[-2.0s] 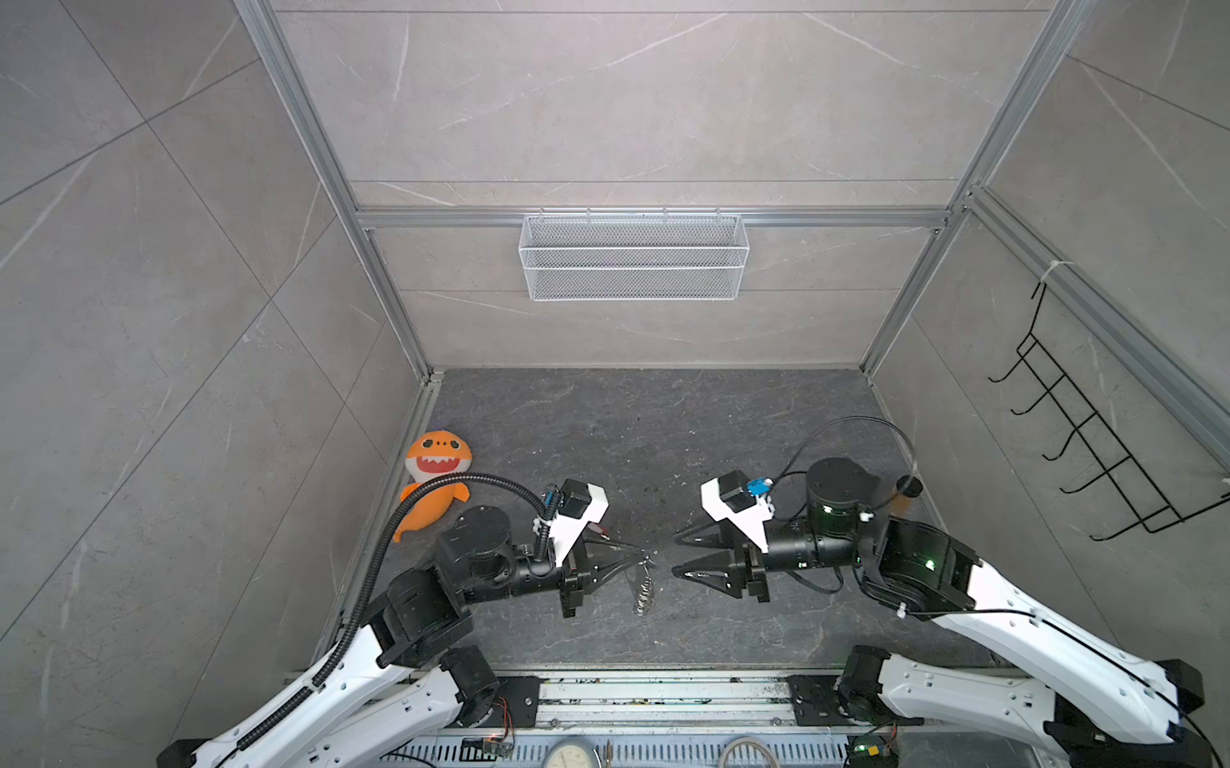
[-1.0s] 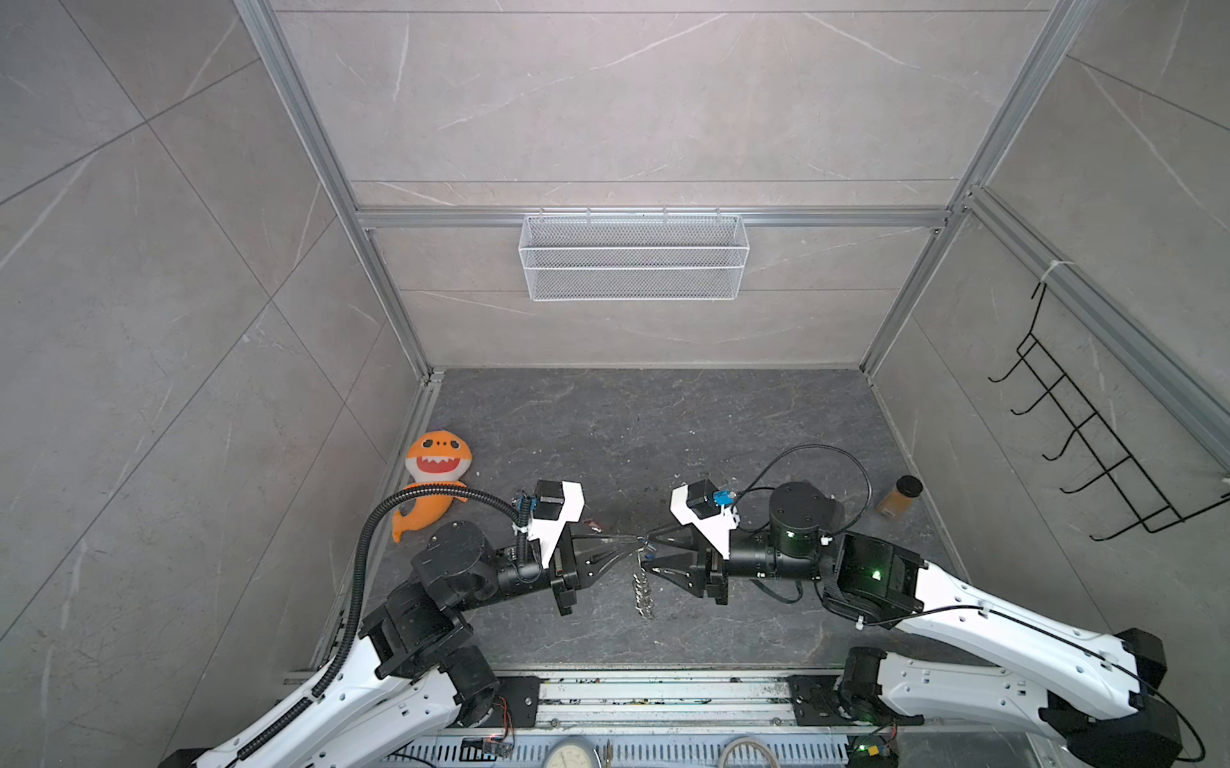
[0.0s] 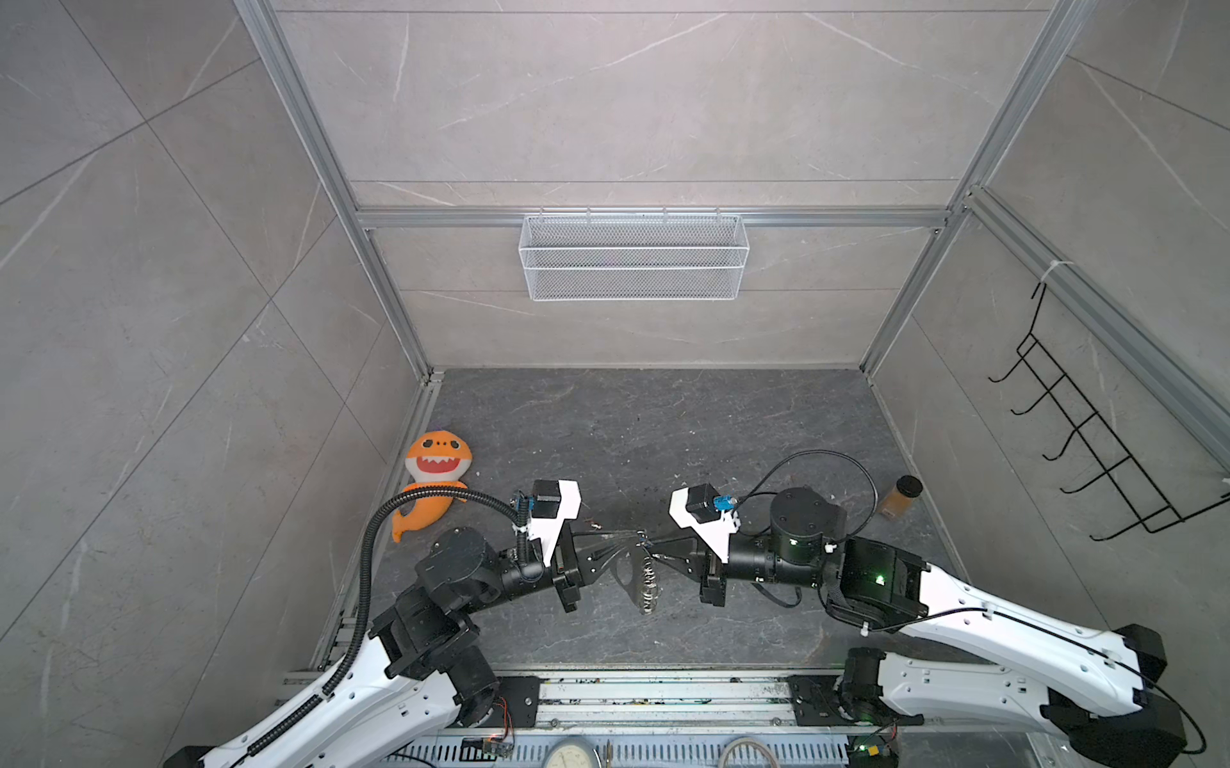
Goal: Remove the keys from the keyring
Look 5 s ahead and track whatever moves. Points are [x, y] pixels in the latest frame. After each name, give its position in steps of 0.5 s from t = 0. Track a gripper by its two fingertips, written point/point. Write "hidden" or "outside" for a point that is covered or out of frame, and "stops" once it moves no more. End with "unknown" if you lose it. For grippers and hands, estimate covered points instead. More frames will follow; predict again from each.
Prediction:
metal keyring plate with small rings: [640, 578] [613, 593] [611, 586] [625, 585] [637, 582] [635, 581] [631, 585] [641, 594] [651, 600] stops
robot's left gripper: [638, 534]/[638, 535] [643, 534]/[644, 535] [641, 538]/[641, 539] [638, 540]/[638, 541] [634, 542]/[634, 543] [634, 542]/[634, 543] [636, 542]/[636, 543] [628, 537]/[636, 560] [648, 561]/[653, 573] stops
robot's right gripper: [643, 549]/[643, 548] [634, 560]/[634, 559] [633, 564]/[633, 563] [657, 578]/[661, 546] [646, 543]/[650, 512] [638, 556]/[637, 537] [639, 546]/[639, 546] [658, 549]/[658, 548] [657, 562]/[657, 561] stops

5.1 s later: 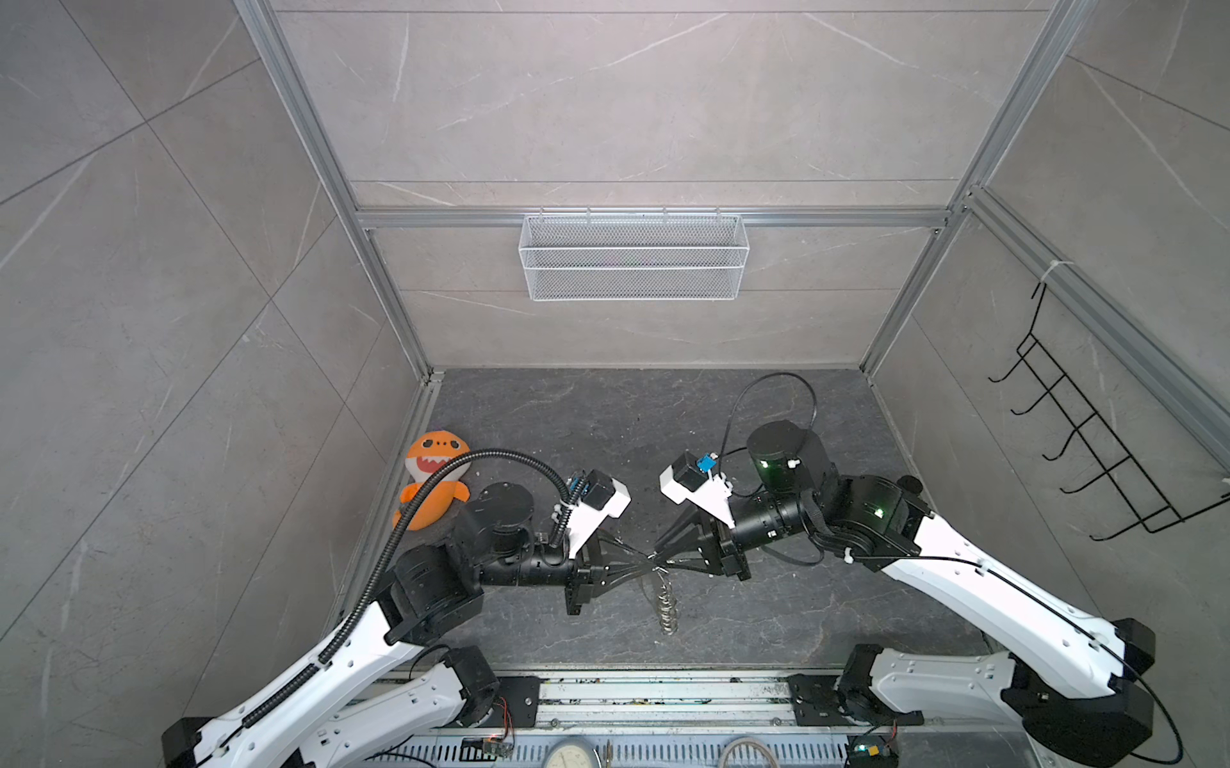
metal keyring plate with small rings: [661, 597] [639, 589] [636, 580] [633, 582] [636, 586] [632, 586] [633, 586] [640, 588] [652, 596] [658, 604] [659, 607]
robot's left gripper: [650, 564]/[650, 565] [633, 555]/[633, 556] [634, 545]/[634, 546] [633, 549]/[633, 550] [634, 551]/[634, 553] [632, 550]/[632, 551] [632, 550]/[632, 551] [622, 538]/[629, 563] [628, 547]/[636, 570] [640, 564]/[644, 577] [643, 568]/[645, 576]
robot's right gripper: [656, 563]/[655, 551] [661, 558]/[660, 530] [639, 577]/[639, 546] [660, 566]/[661, 531] [638, 567]/[638, 539] [635, 559]/[635, 546] [634, 552]/[634, 551] [637, 556]/[637, 555] [648, 566]/[648, 565] [648, 577]/[648, 576] [648, 576]/[648, 576]

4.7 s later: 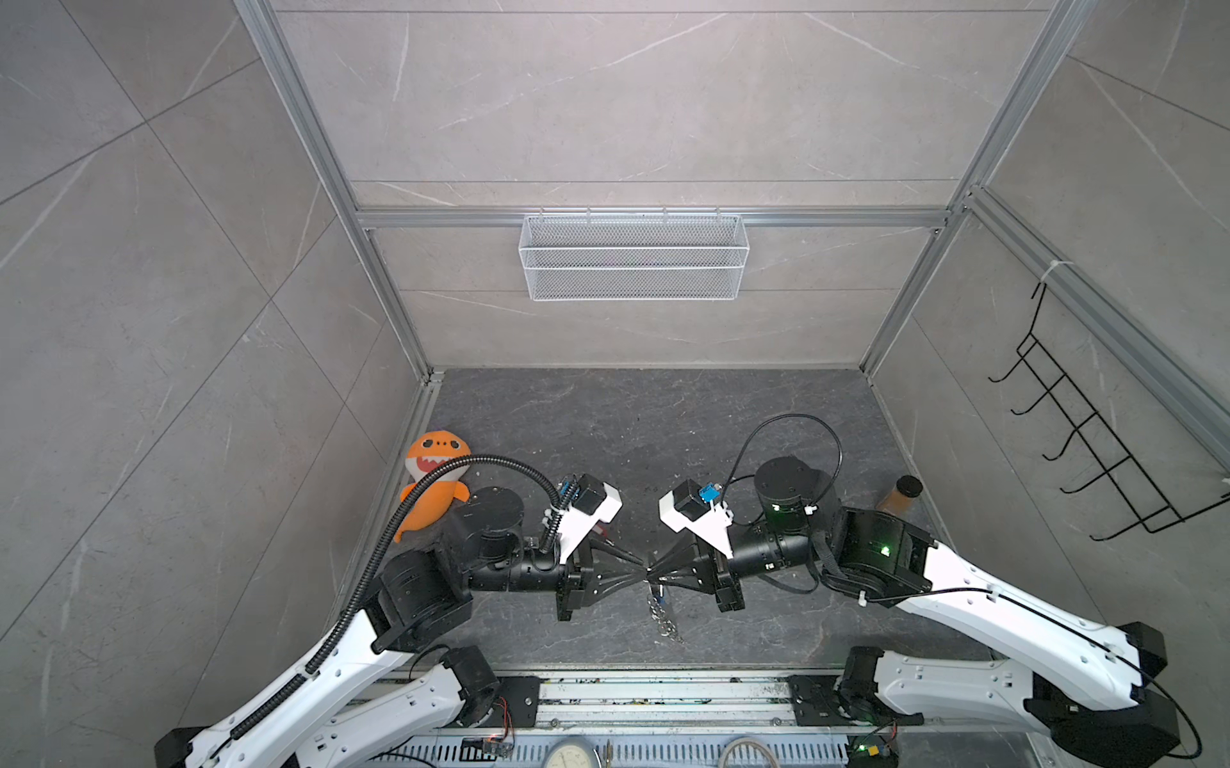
metal keyring plate with small rings: [659, 607] [659, 607] [653, 604] [644, 588] [635, 591] [630, 590] [626, 588] [624, 588] [628, 589] [625, 582] [610, 580]
key with blue tag: [657, 589] [657, 589] [655, 584] [653, 575] [645, 572] [643, 570] [641, 568] [640, 565] [638, 561] [650, 536] [667, 536]
robot's left gripper: [642, 567]/[645, 575] [644, 571]/[645, 574] [642, 570]/[642, 571] [637, 560]/[638, 561] [637, 560]/[637, 561] [639, 558]/[639, 559] [639, 559]/[639, 559] [638, 557]/[638, 558] [636, 554]/[636, 555] [617, 547]/[617, 548] [613, 547]/[613, 548]
robot's right gripper: [648, 577]/[648, 577] [648, 575]/[648, 575] [647, 575]/[646, 566] [658, 570]/[660, 540] [658, 576]/[661, 545] [652, 580]/[653, 549] [641, 580]/[643, 555] [634, 564]/[634, 564] [619, 572]/[619, 571] [635, 551]/[636, 550] [667, 526]/[668, 526]

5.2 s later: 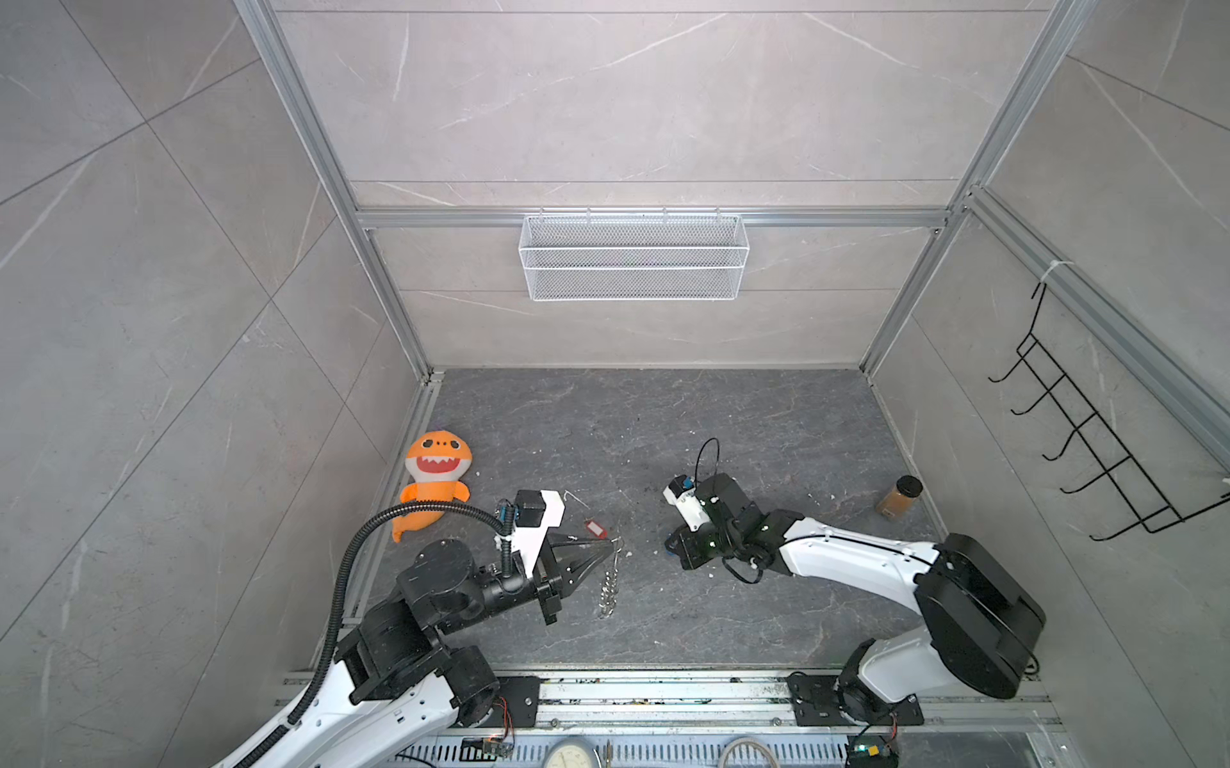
metal keyring plate with small rings: [609, 580] [615, 566] [621, 549] [625, 535] [628, 528] [648, 527] [677, 529] [705, 531] [717, 532] stops
robot's left gripper: [613, 546]/[613, 546] [615, 538]/[616, 538] [611, 521]/[612, 521] [612, 514]/[612, 514] [617, 515]/[617, 515] [607, 505]/[628, 521] [588, 497]/[625, 526] [583, 503]/[619, 531] [571, 496]/[611, 518] [517, 455]/[573, 456] [453, 475]/[502, 464]
robot's right gripper: [668, 545]/[668, 545] [661, 544]/[679, 536] [662, 520]/[675, 502] [625, 558]/[638, 526] [620, 547]/[629, 527] [635, 516]/[636, 514] [697, 509]/[698, 509] [717, 515]/[729, 518] [736, 503]/[765, 510] [750, 462]/[792, 471] [755, 458]/[796, 466]

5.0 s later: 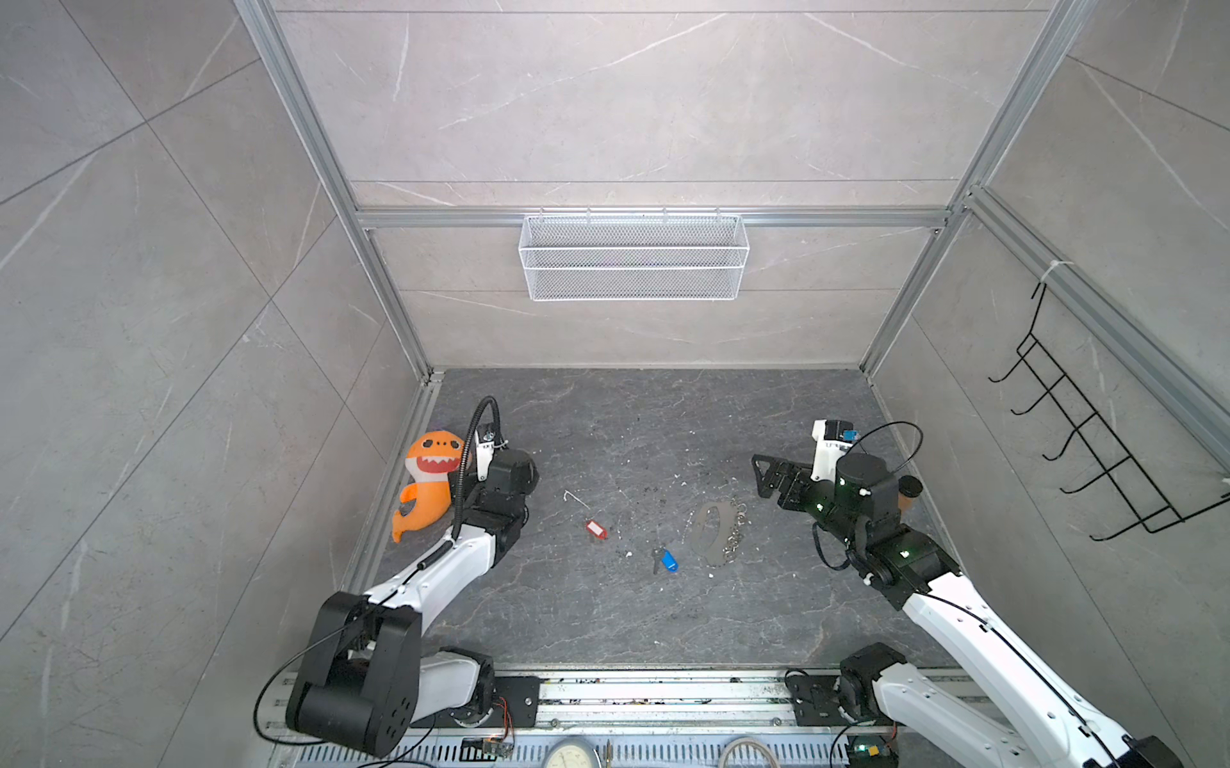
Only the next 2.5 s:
robot's right gripper: [754, 458]/[796, 466] [760, 456]/[802, 464] [762, 455]/[803, 459] [775, 453]/[824, 456] [776, 474]/[823, 475] [777, 471]/[823, 473]

